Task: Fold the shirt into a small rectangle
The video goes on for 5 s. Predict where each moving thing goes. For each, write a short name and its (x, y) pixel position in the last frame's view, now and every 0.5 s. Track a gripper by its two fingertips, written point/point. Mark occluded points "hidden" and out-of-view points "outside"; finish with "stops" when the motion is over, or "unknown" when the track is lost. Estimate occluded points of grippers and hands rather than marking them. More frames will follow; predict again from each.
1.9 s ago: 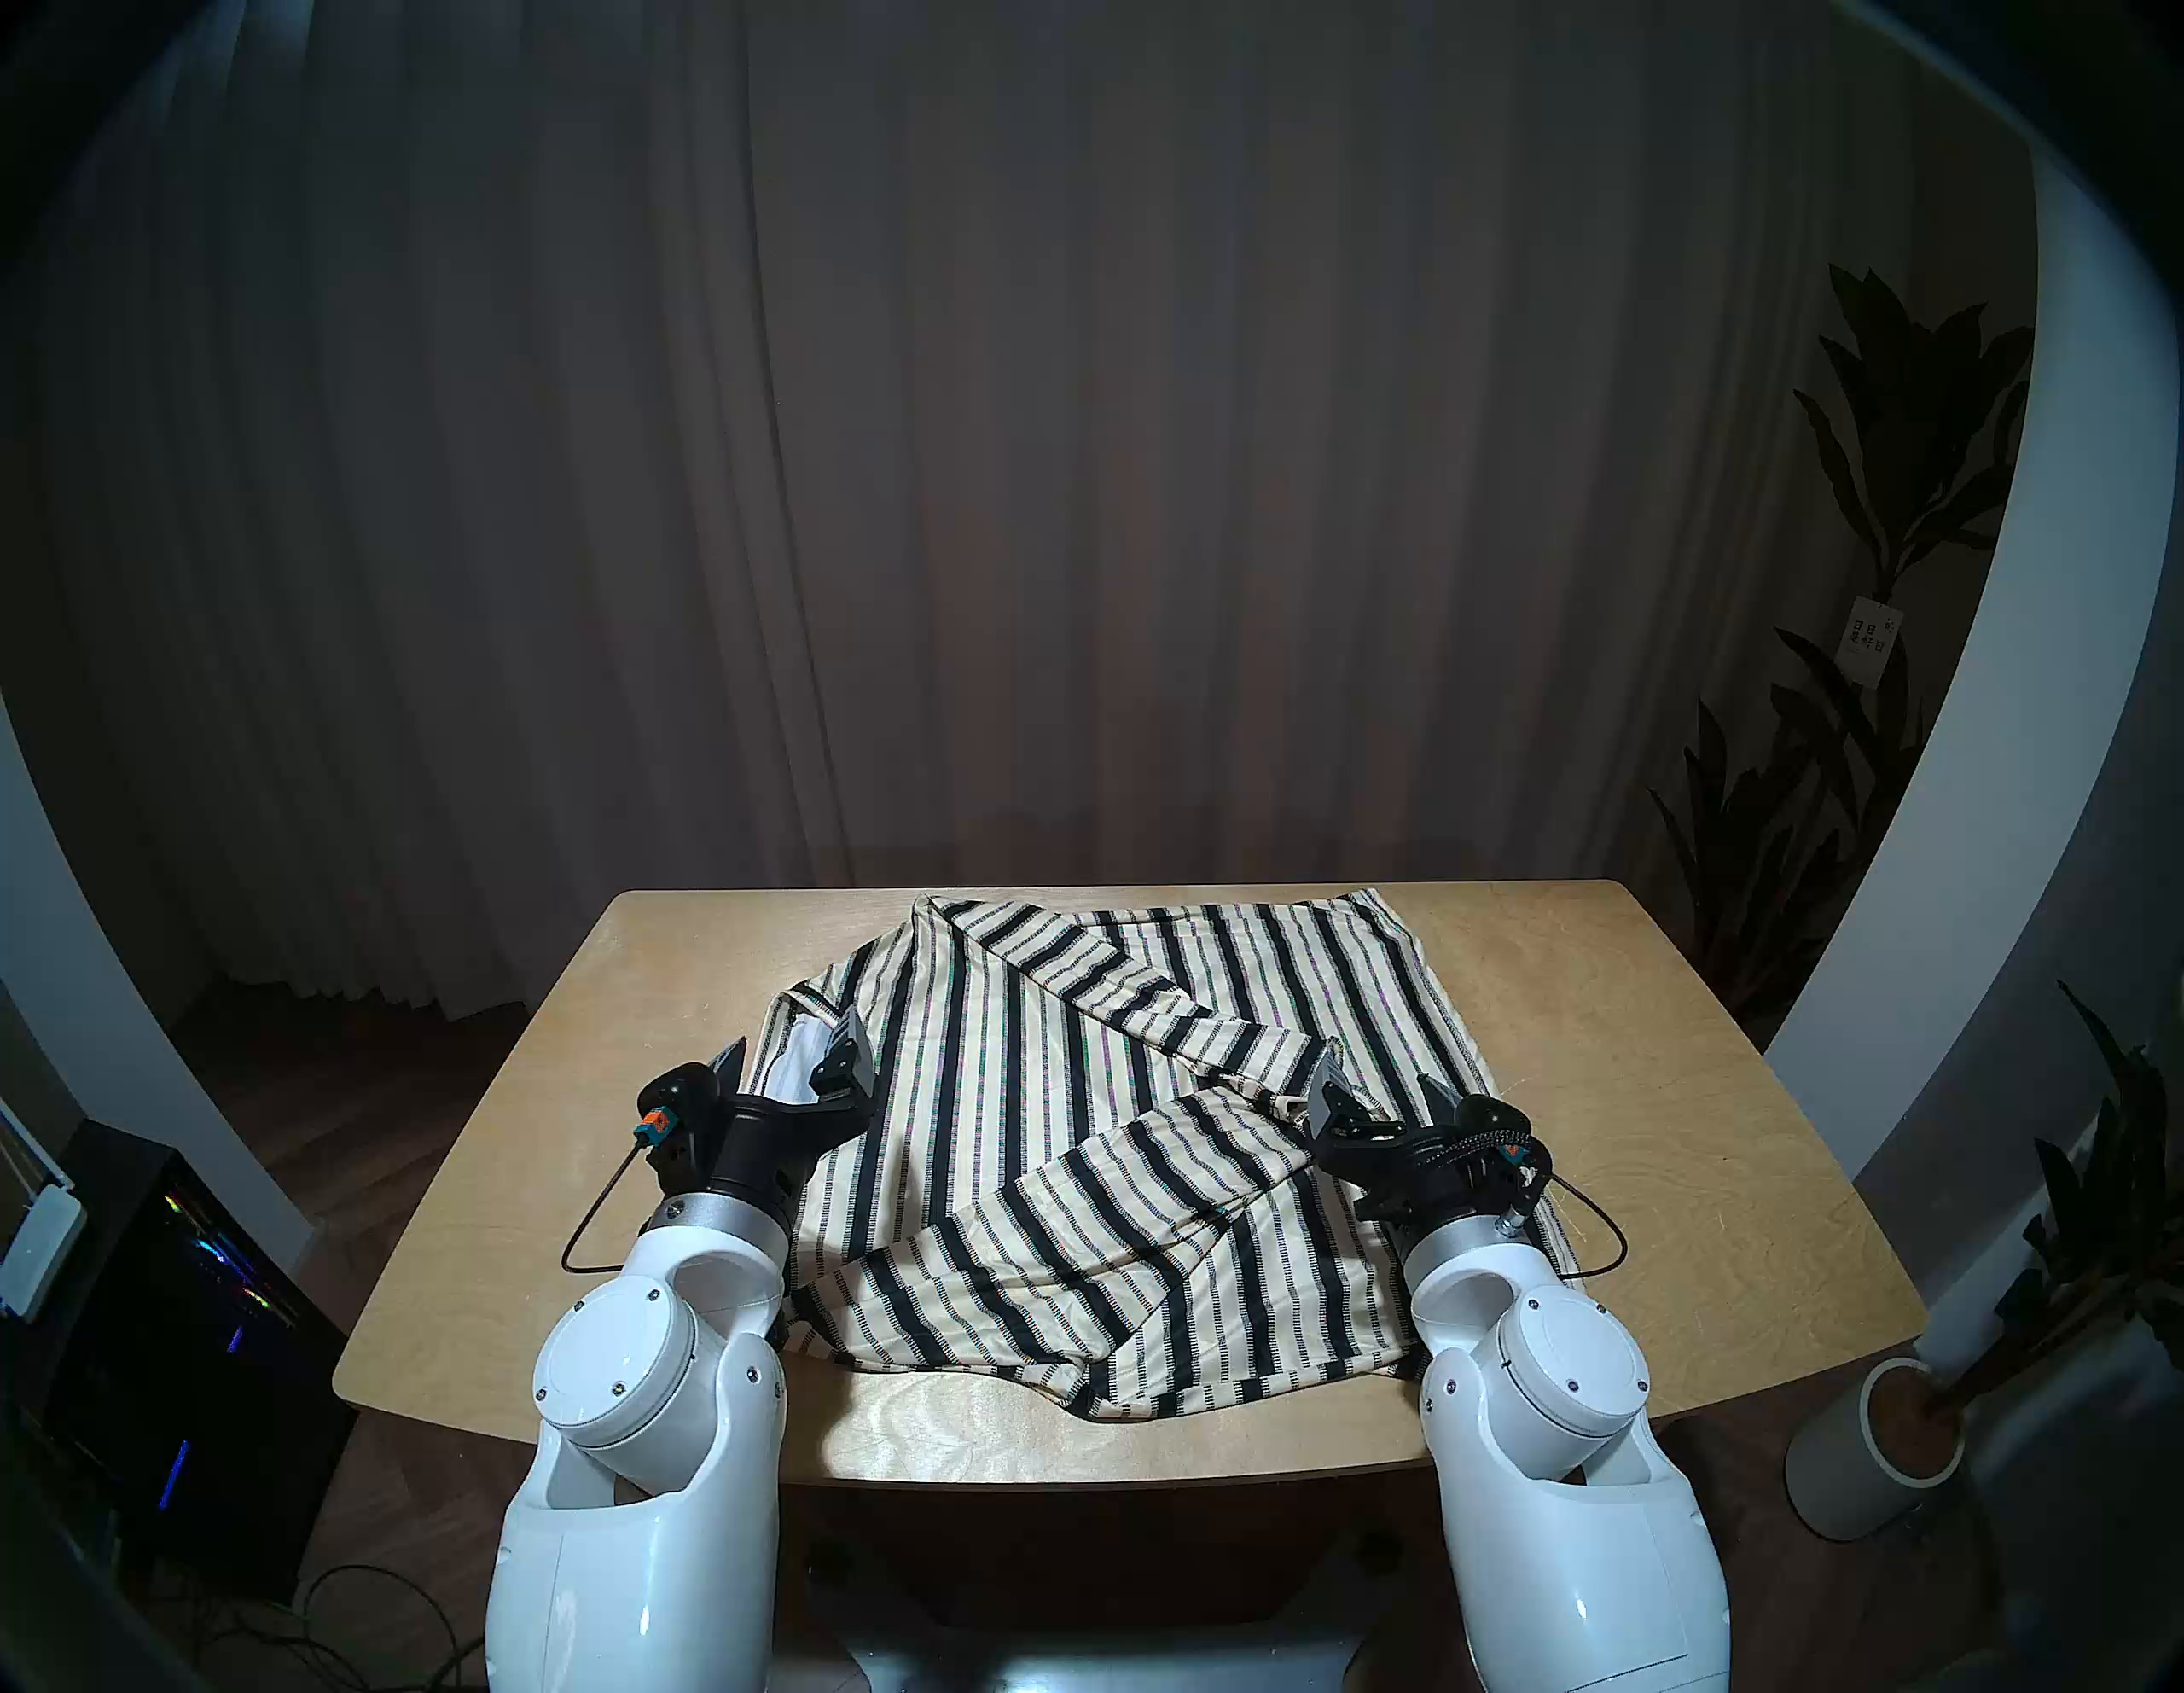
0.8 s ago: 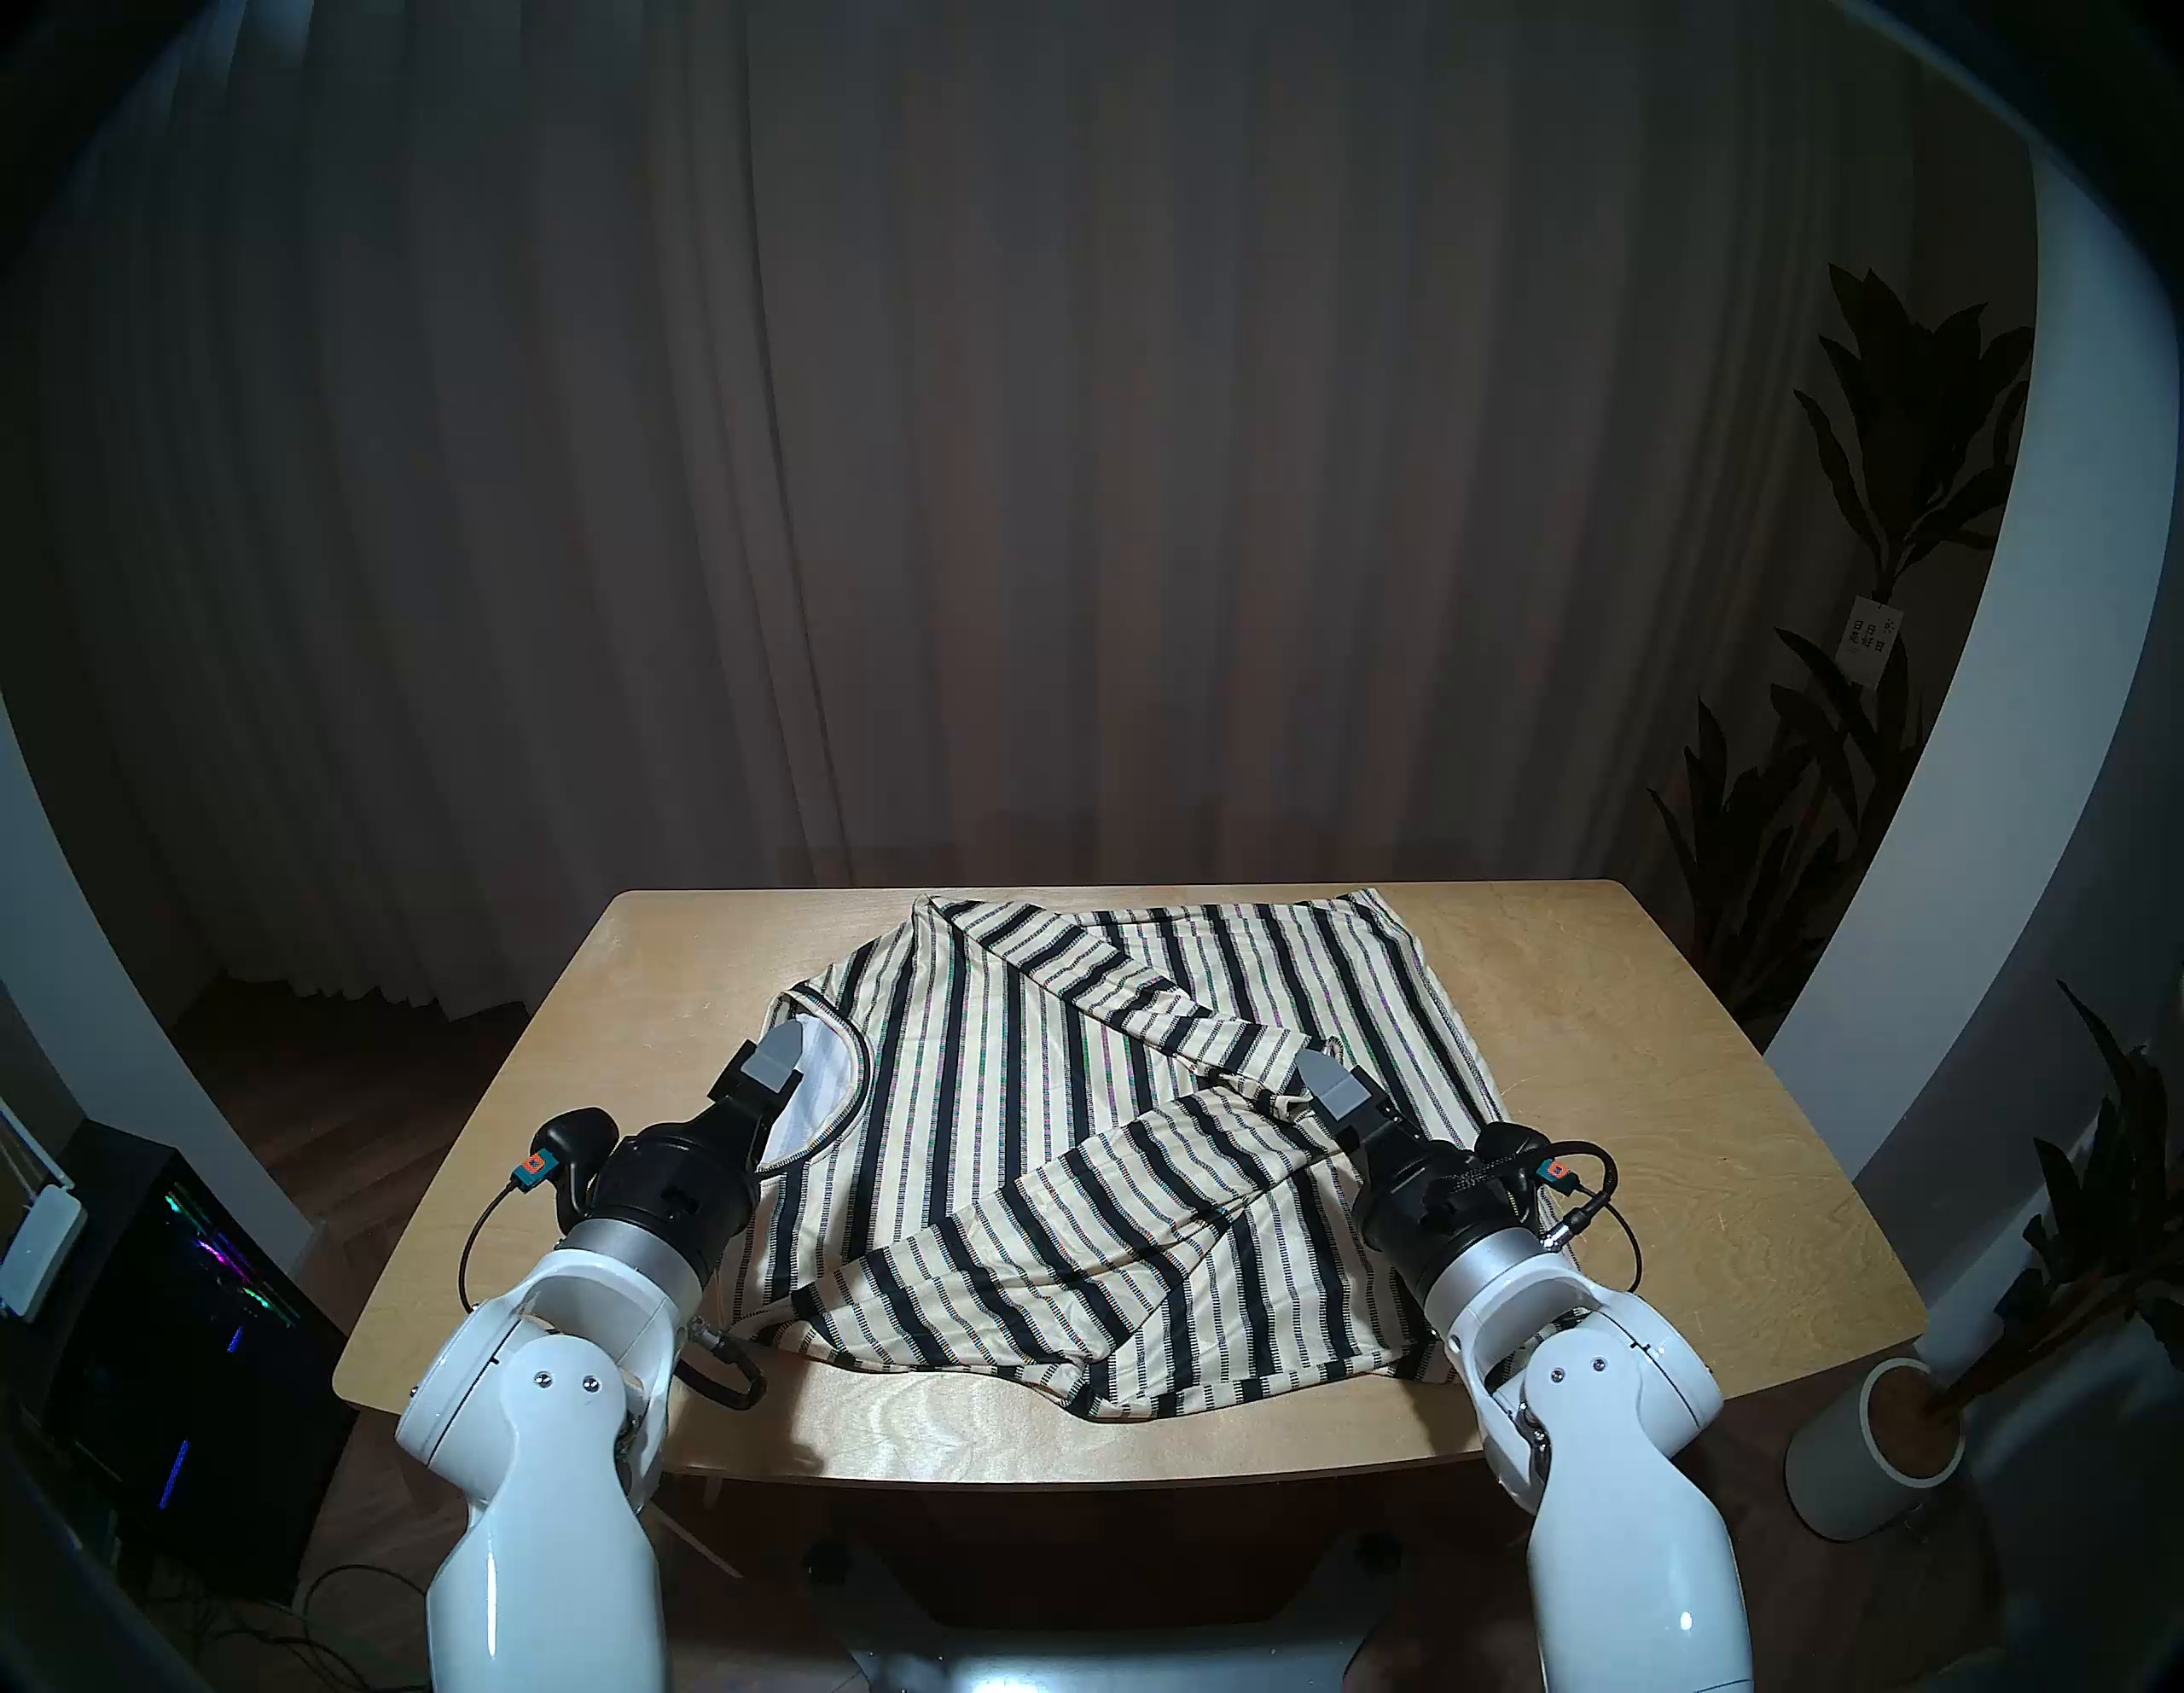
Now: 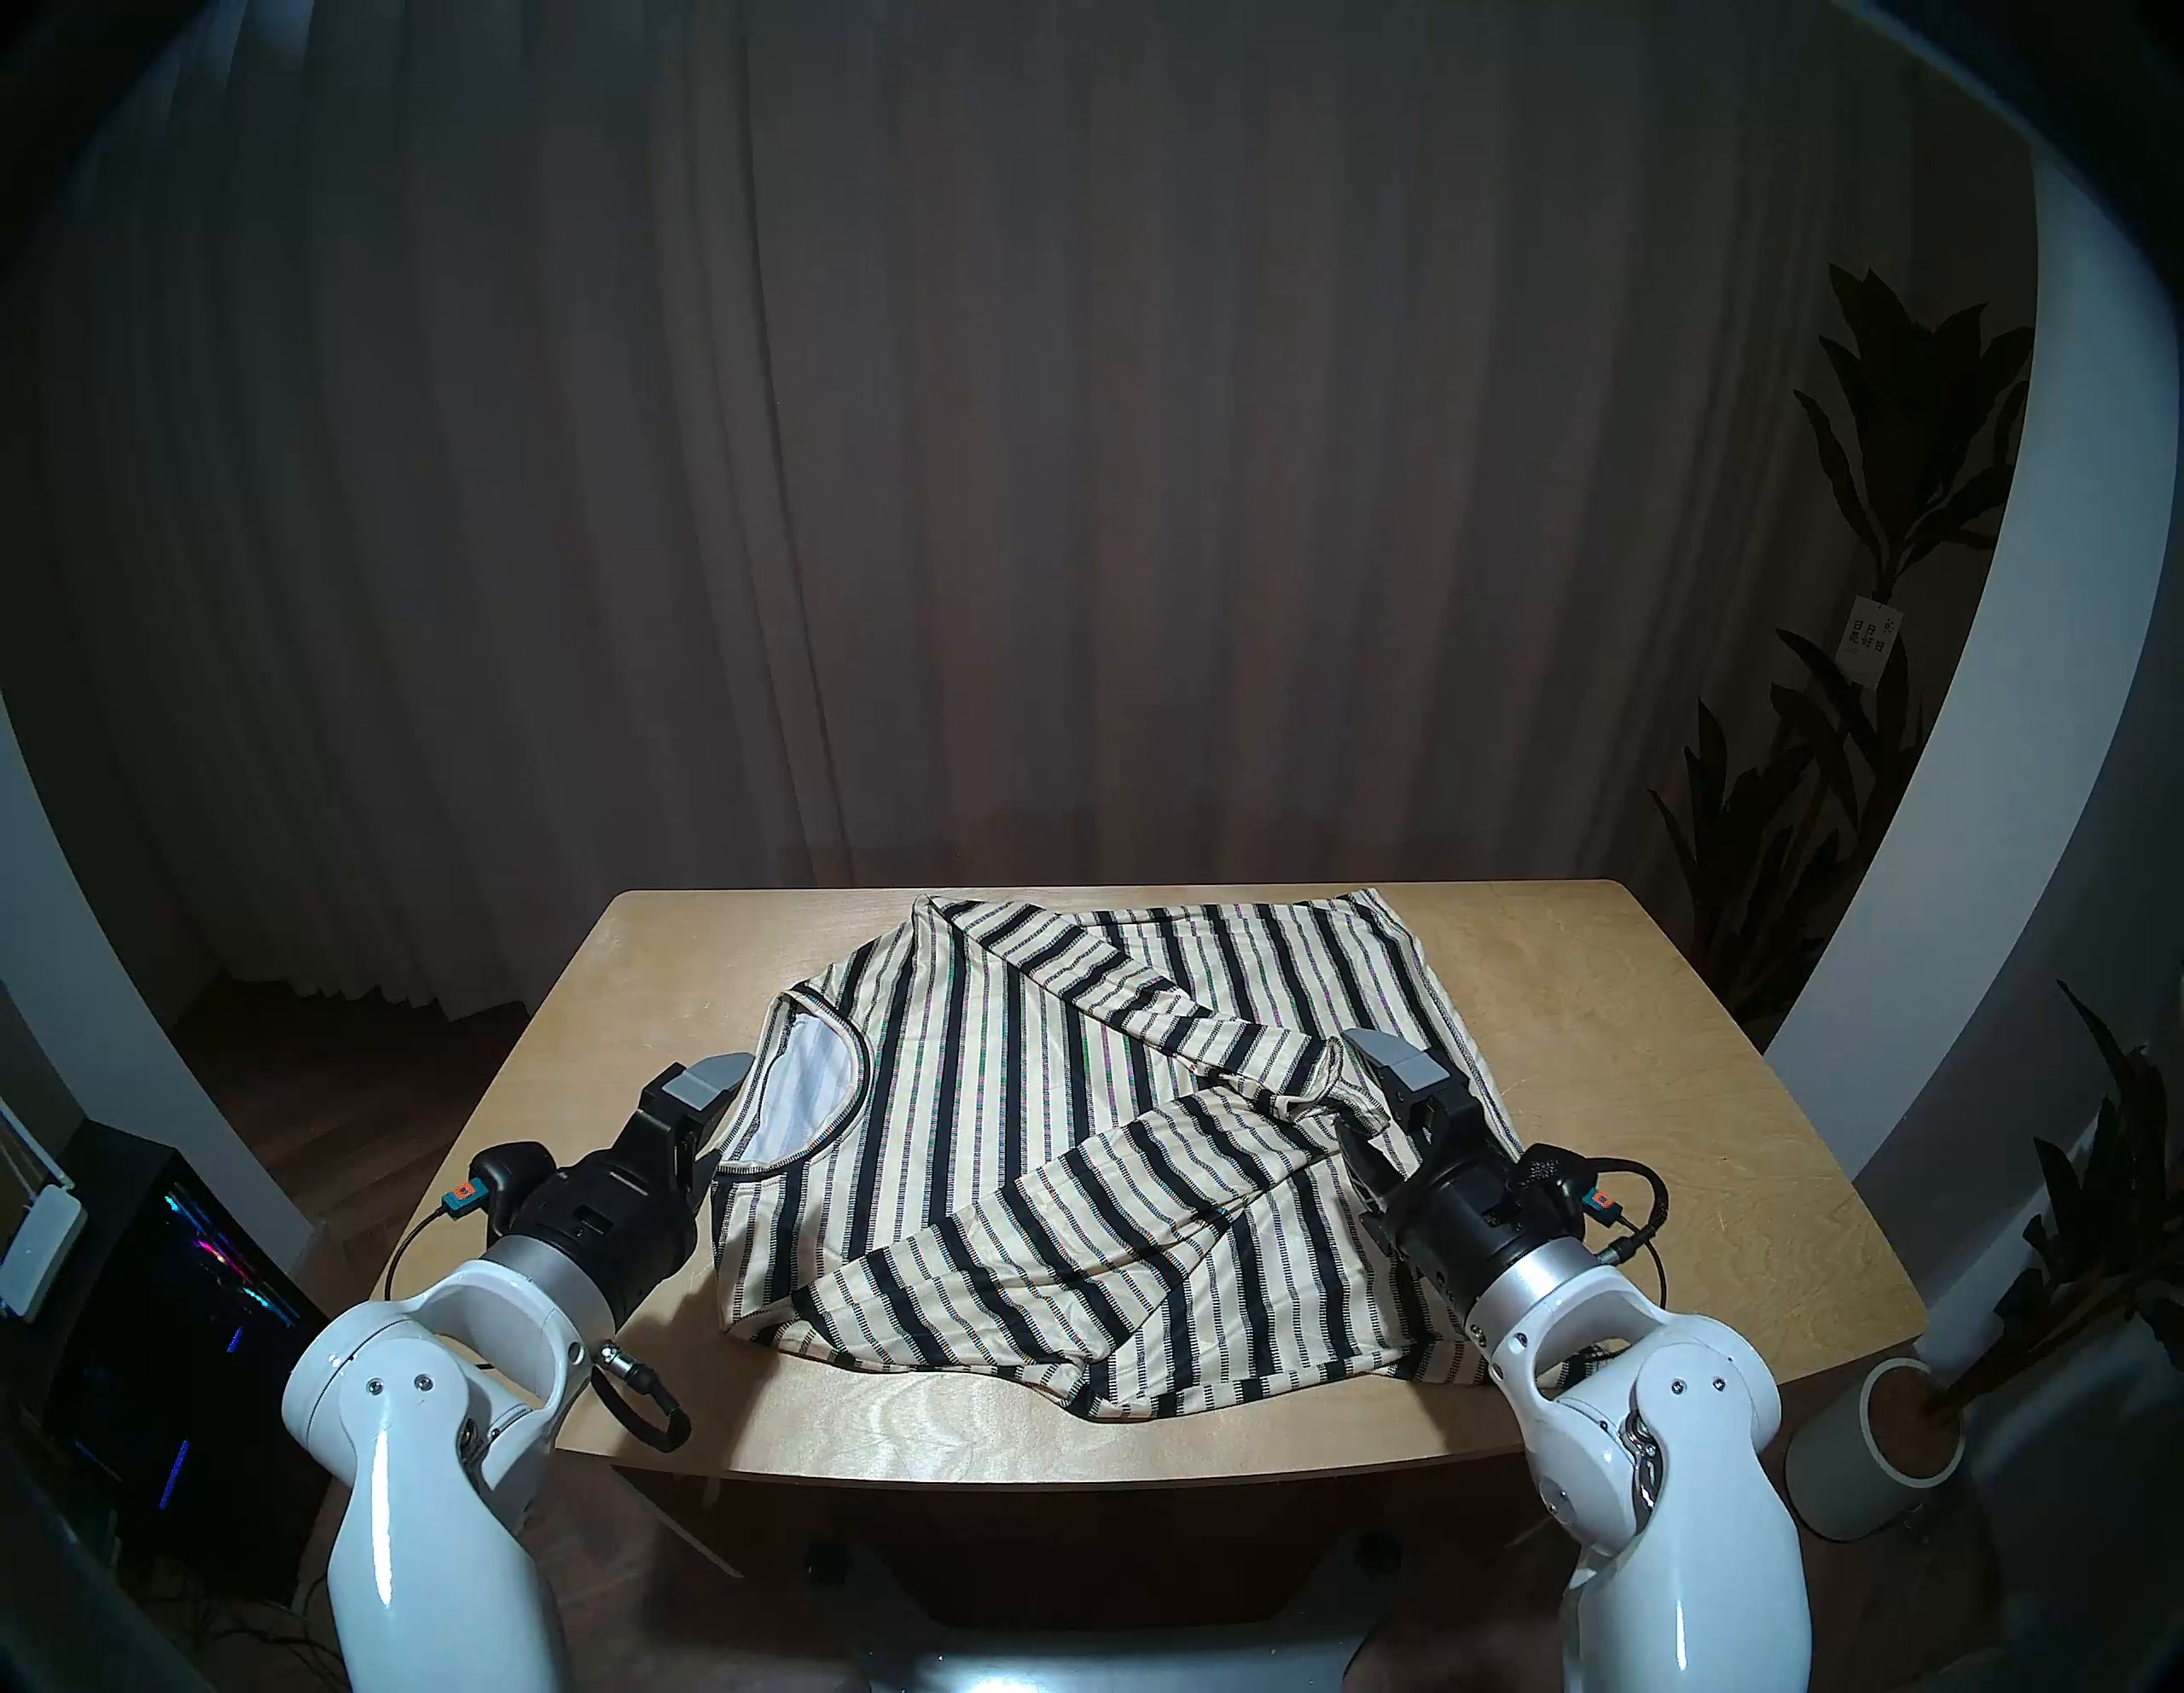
robot's left gripper: (721, 1154)/(749, 1069) (692, 1193)/(709, 1098) (719, 1211)/(733, 1106) (680, 1254)/(688, 1148) (703, 1320)/(701, 1216) (726, 1334)/(725, 1231) (730, 1365)/(731, 1263) (744, 1358)/(744, 1256) (733, 1395)/(728, 1286) (758, 1400)/(753, 1298) (762, 1403)/(770, 1303)
robot's right gripper: (1336, 1121)/(1347, 1035) (1419, 1161)/(1465, 1066) (1374, 1198)/(1432, 1099) (1362, 1215)/(1417, 1109) (1392, 1241)/(1451, 1134) (1396, 1270)/(1464, 1169) (1394, 1296)/(1464, 1197) (1426, 1297)/(1474, 1195) (1435, 1335)/(1478, 1229) (1455, 1355)/(1494, 1243) (1474, 1377)/(1516, 1269)

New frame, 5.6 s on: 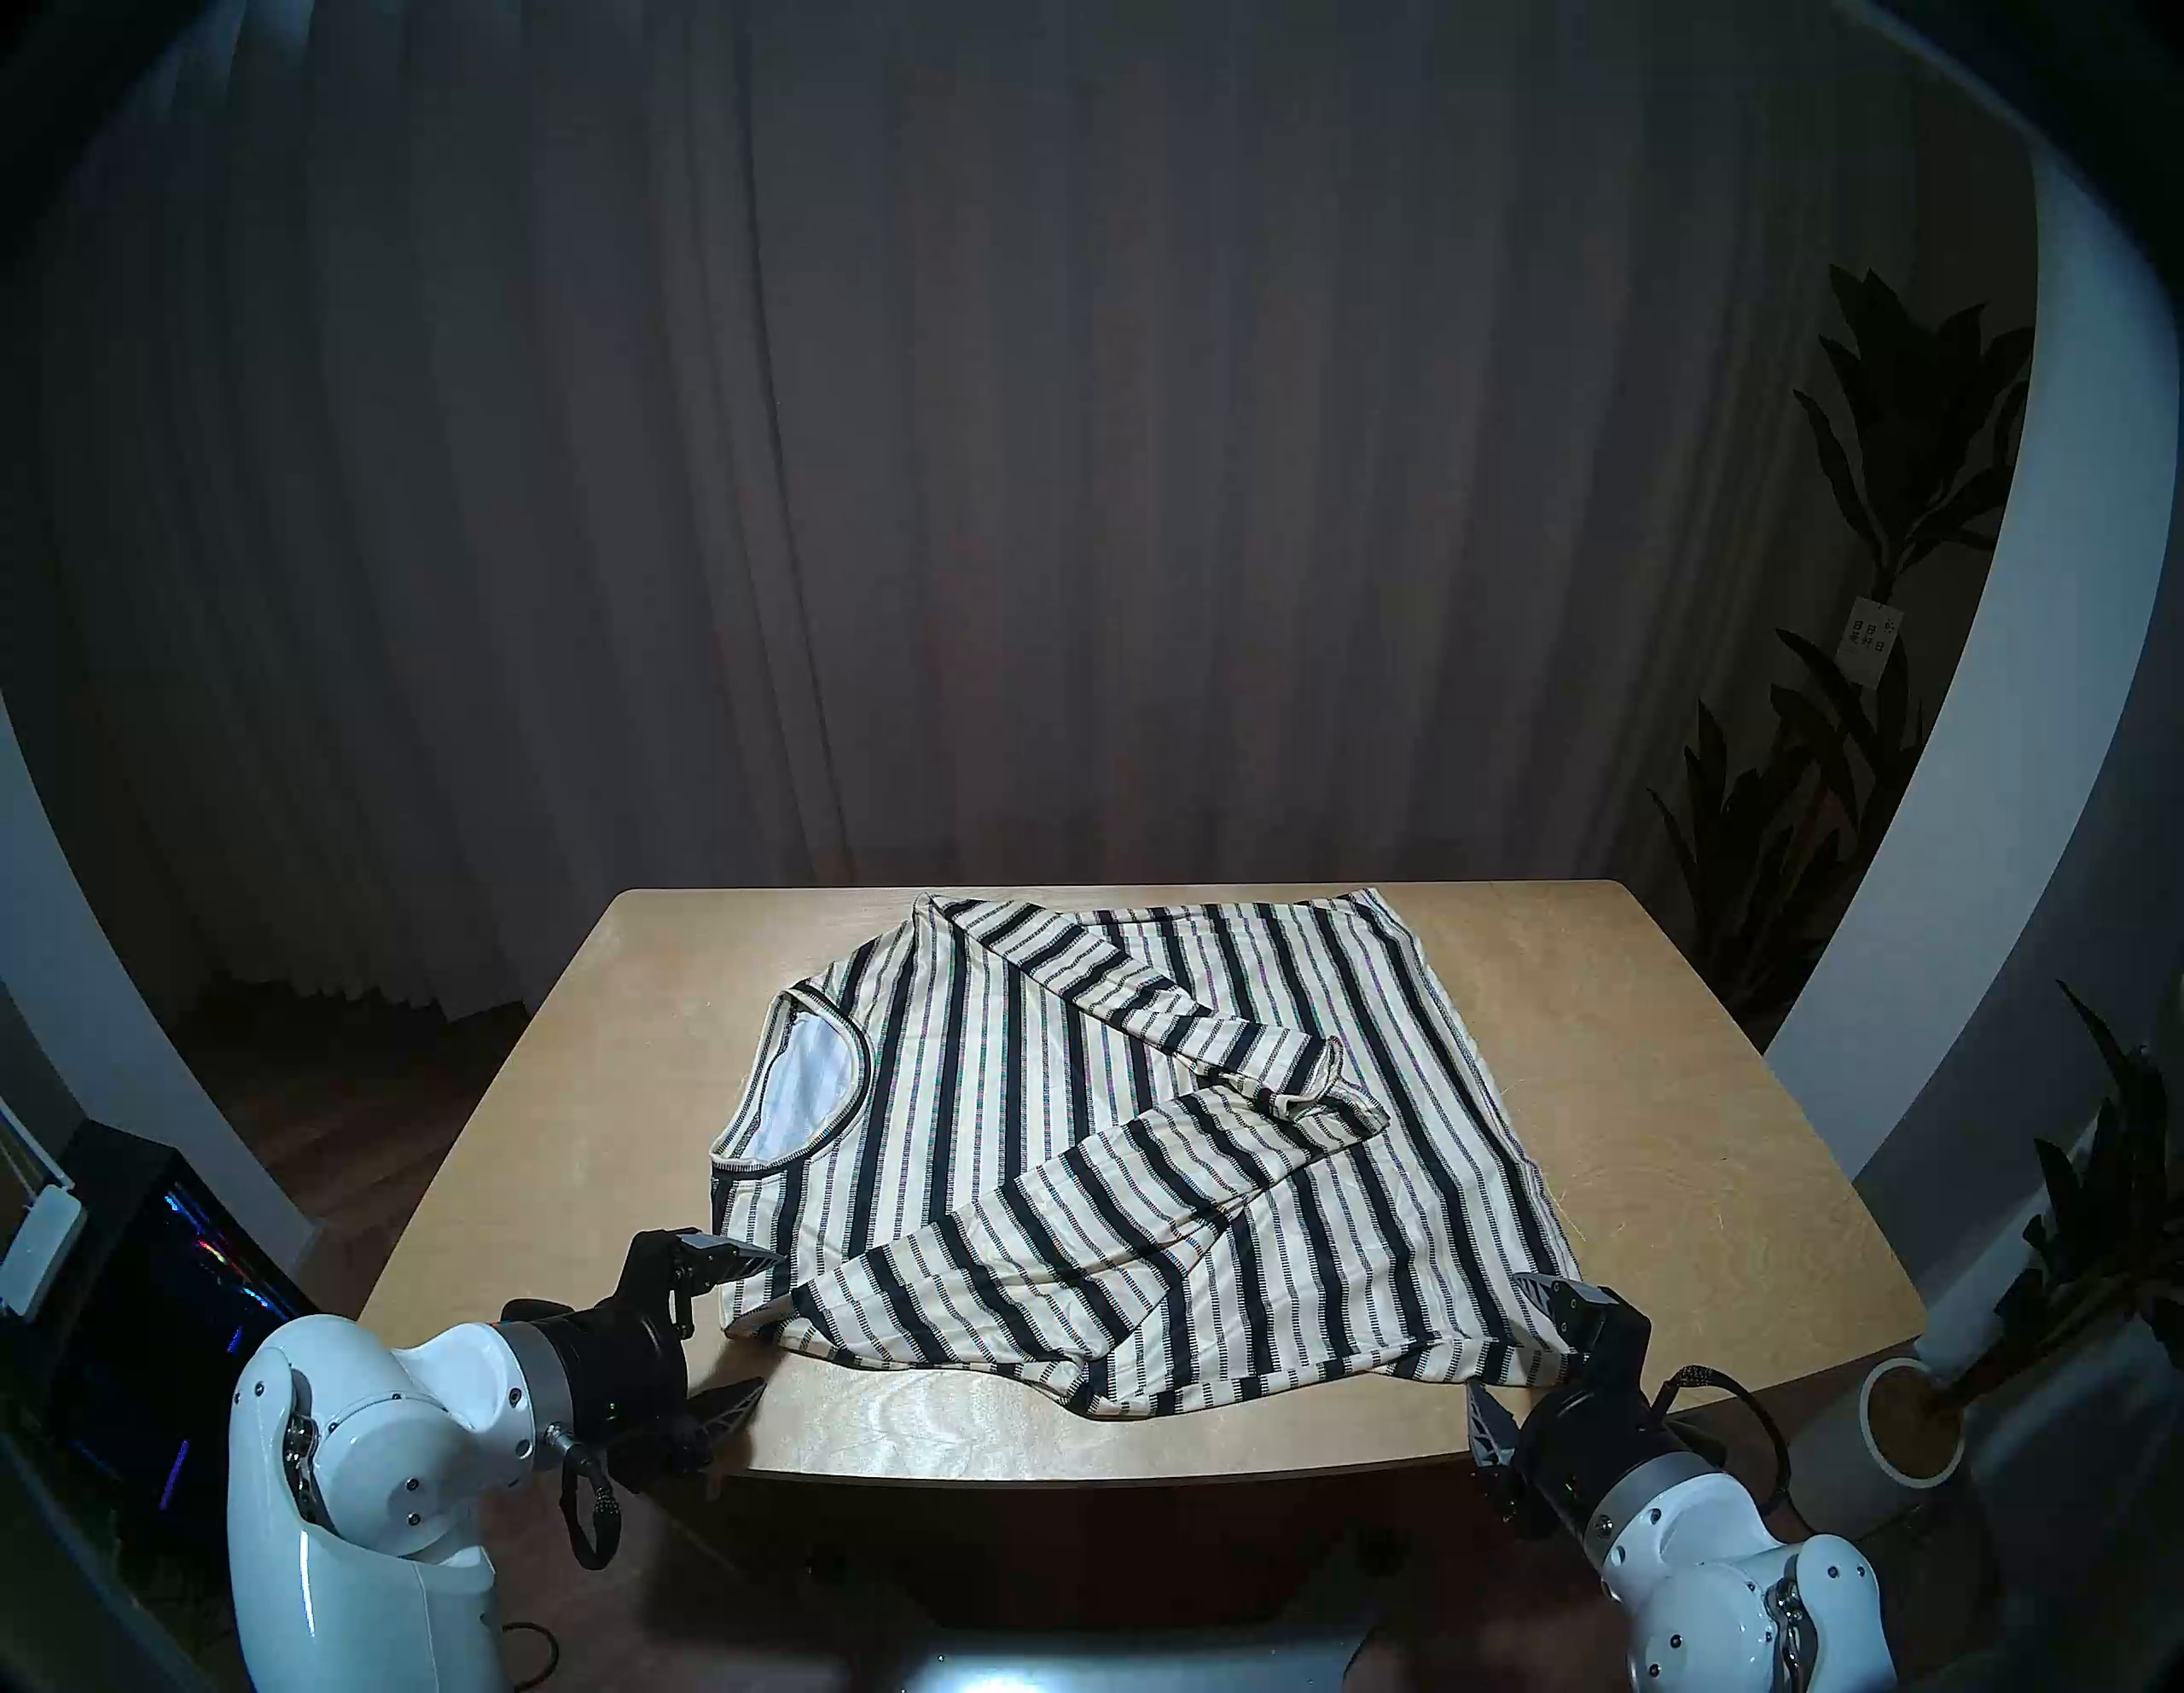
black and cream striped shirt: (1136, 1154) (1136, 1154) (1136, 1154) (1136, 1154) (1136, 1154) (1136, 1153) (1138, 1149) (1136, 1125) (1124, 1081) (1112, 1058) (1101, 1041)
robot's left gripper: (763, 1379)/(782, 1266) (781, 1369)/(804, 1258) (785, 1367)/(812, 1256) (806, 1349)/(833, 1240) (822, 1332)/(852, 1228) (784, 1312)/(811, 1217) (805, 1298)/(818, 1259) (776, 1281)/(777, 1278) (744, 1190)/(745, 1187) (713, 1121)/(714, 1118) (721, 1066)/(723, 1064)
robot's right gripper: (1467, 1380)/(1510, 1276) (1463, 1371)/(1506, 1268) (1506, 1409)/(1551, 1302) (1505, 1391)/(1548, 1287) (1498, 1362)/(1538, 1260) (1507, 1362)/(1540, 1272) (1524, 1313)/(1536, 1282) (1546, 1260)/(1548, 1257) (1544, 1146)/(1545, 1143) (1451, 1076)/(1452, 1072) (1458, 993)/(1459, 990)

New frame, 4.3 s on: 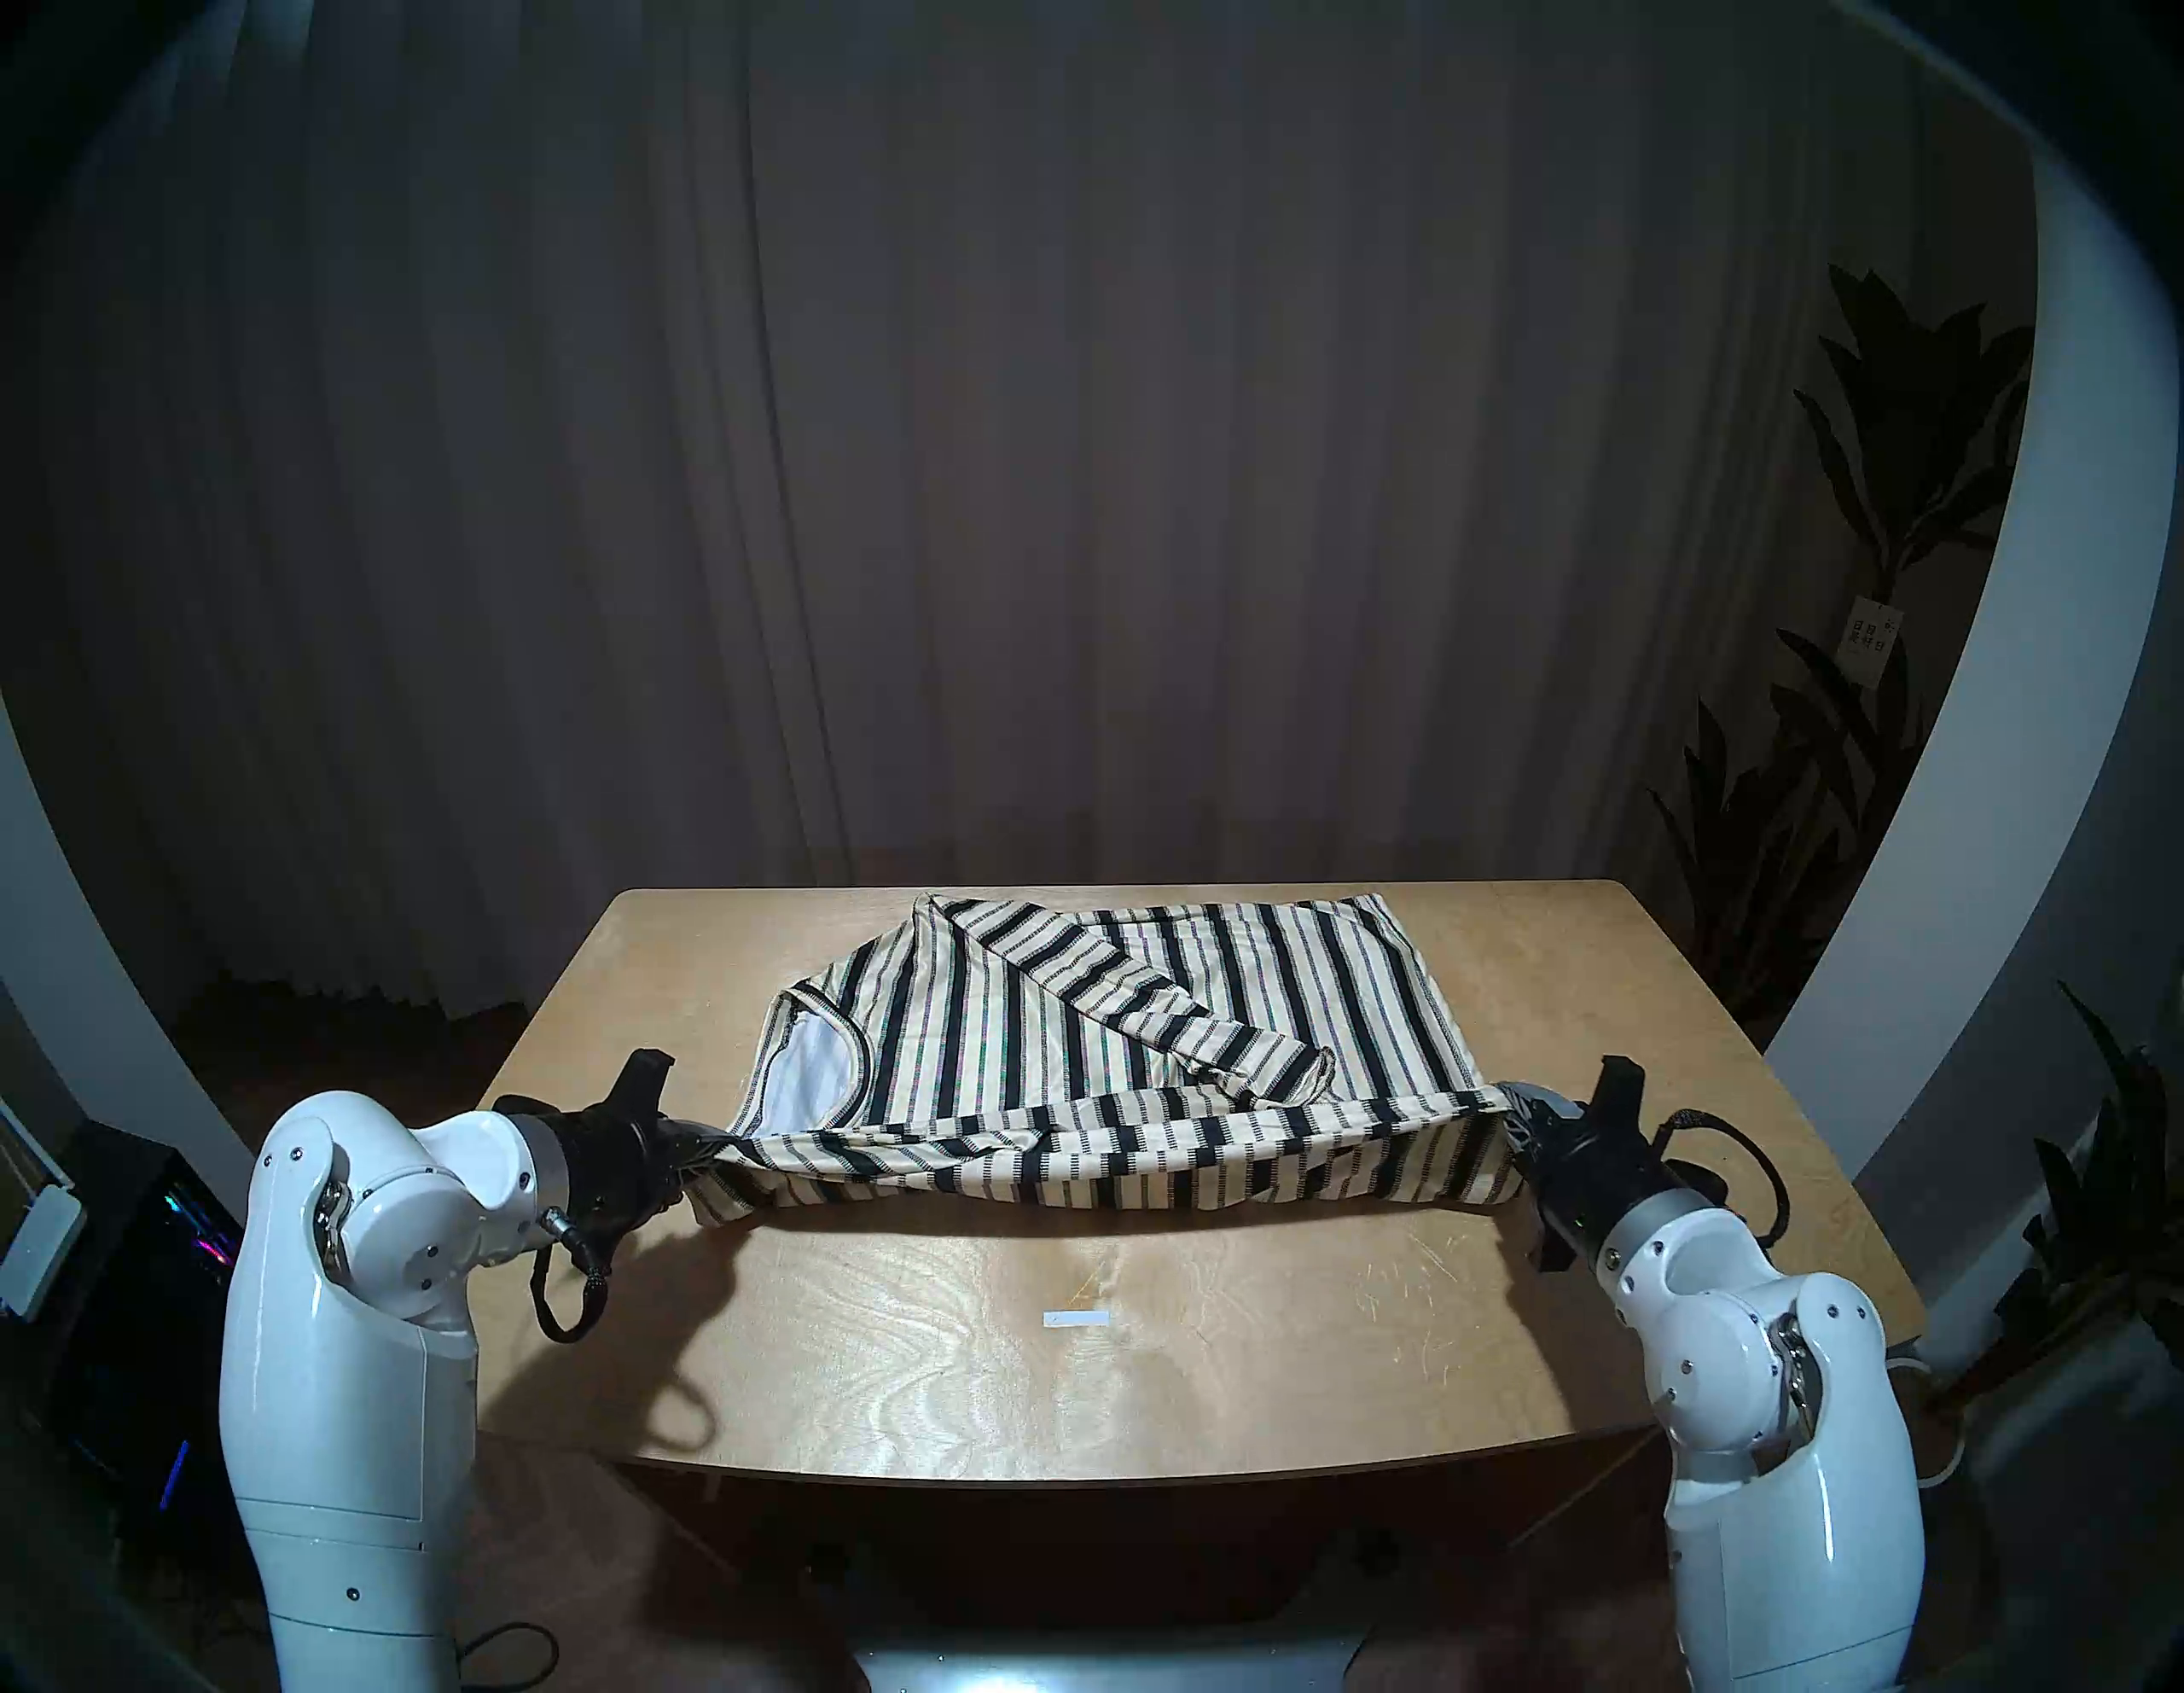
black and cream striped shirt: (1116, 1065) (1105, 1048) (1100, 1036) (1102, 1030) (1104, 1021) (1106, 1015) (1106, 1010) stops
robot's left gripper: (729, 1147)/(730, 1144) (715, 1083)/(716, 1081) (741, 1048)/(743, 1046) (770, 1001)/(771, 999) (776, 966)/(777, 963) (793, 949)/(794, 947) (801, 930)/(803, 928) stops
robot's right gripper: (1498, 1087)/(1499, 1084) (1438, 1032)/(1439, 1029) (1478, 960)/(1478, 957) (1483, 923)/(1483, 921) (1451, 899)/(1452, 897) (1438, 890)/(1438, 887) (1428, 888)/(1428, 885) (1420, 871)/(1421, 868) (1424, 866)/(1424, 863) (1415, 873)/(1415, 871) (1409, 878)/(1409, 875)

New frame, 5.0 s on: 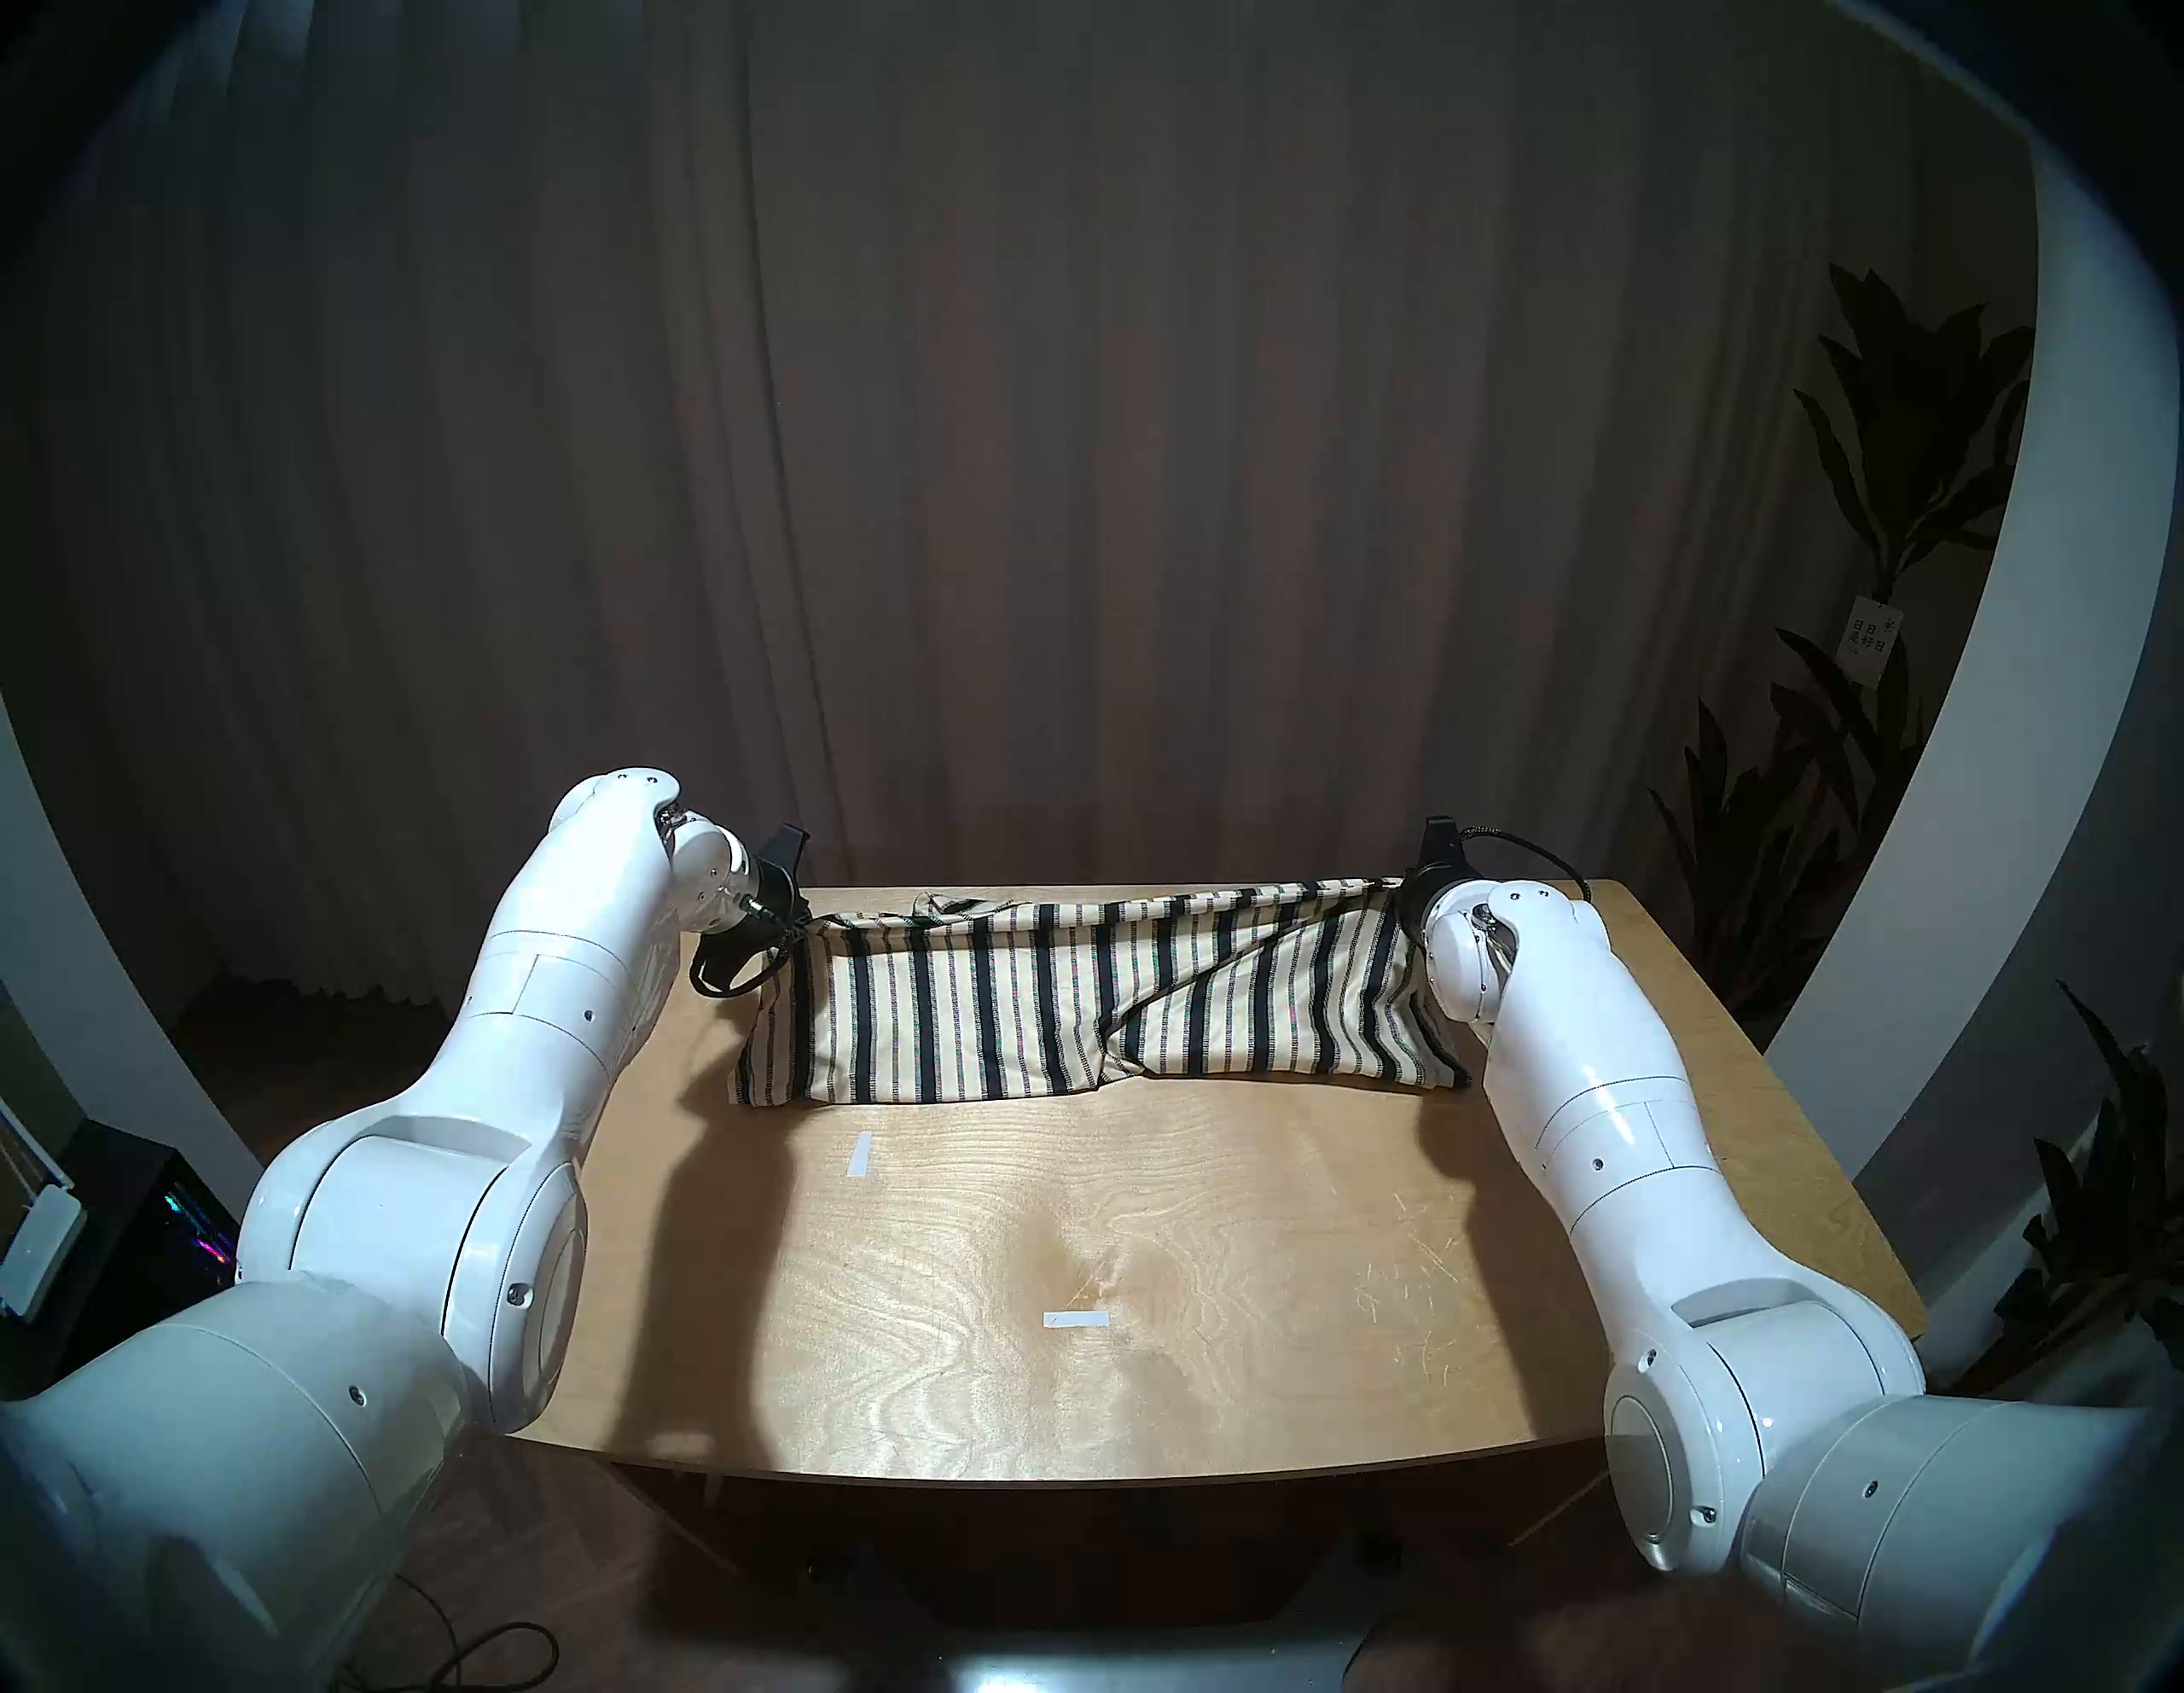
robot's left gripper: (805, 929)/(806, 926) (797, 927)/(802, 916) (768, 928)/(806, 856) (733, 882)/(768, 809) (688, 890)/(718, 817) (656, 918)/(683, 843) (681, 950)/(708, 878) (697, 952)/(728, 881) (694, 981)/(729, 913) (689, 1014)/(723, 945) (692, 1006)/(723, 935)
robot's right gripper: (1409, 878)/(1409, 875) (1414, 874)/(1414, 867) (1424, 892)/(1423, 813) (1406, 837)/(1410, 757) (1357, 787)/(1373, 706) (1312, 846)/(1330, 766) (1282, 849)/(1295, 768) (1318, 826)/(1318, 746) (1341, 824)/(1327, 747) (1345, 840)/(1317, 770) (1337, 855)/(1297, 794)

